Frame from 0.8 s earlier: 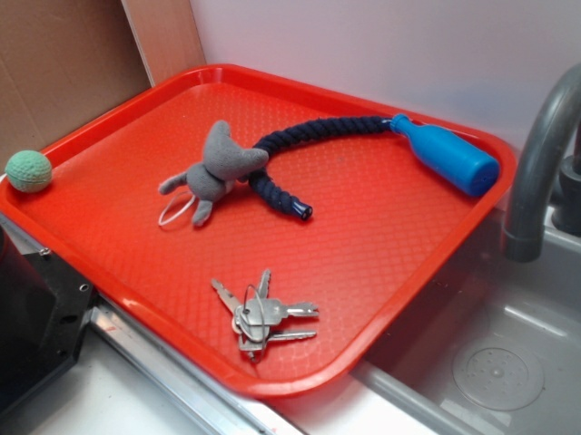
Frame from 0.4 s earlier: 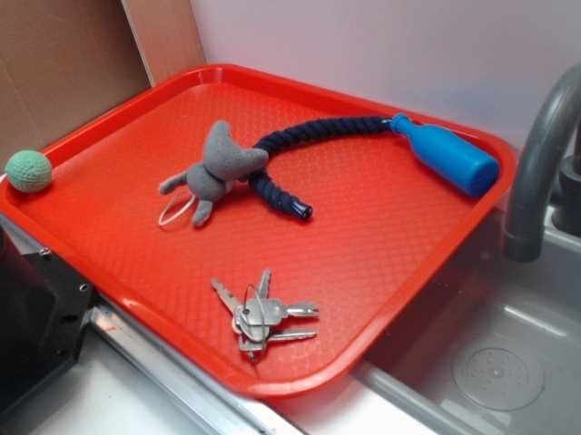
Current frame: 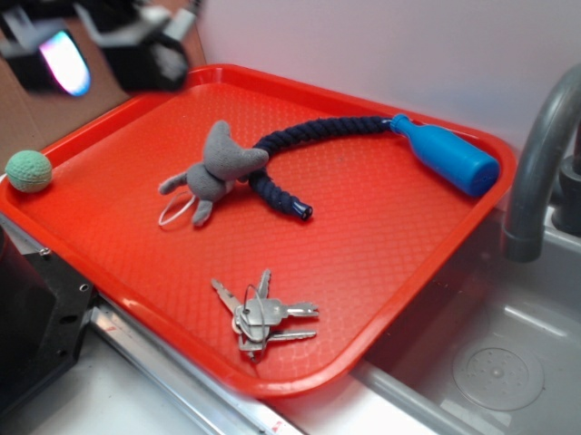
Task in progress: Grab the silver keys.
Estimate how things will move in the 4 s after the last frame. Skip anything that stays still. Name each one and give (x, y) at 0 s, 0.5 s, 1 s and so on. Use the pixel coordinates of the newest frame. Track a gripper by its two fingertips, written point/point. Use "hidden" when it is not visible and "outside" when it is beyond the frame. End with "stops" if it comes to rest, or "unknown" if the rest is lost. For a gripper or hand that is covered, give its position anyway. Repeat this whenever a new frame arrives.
silver keys: (261, 316) (261, 316) (261, 316) (274, 322) (275, 322) (186, 216) (149, 130) (140, 66) (134, 27)
robot's right gripper: (93, 76)/(170, 69) (201, 226)/(292, 213) (228, 301)/(318, 302) (270, 333)/(342, 341) (281, 333)/(309, 336) (203, 197)/(221, 204) (88, 19)/(96, 23) outside outside

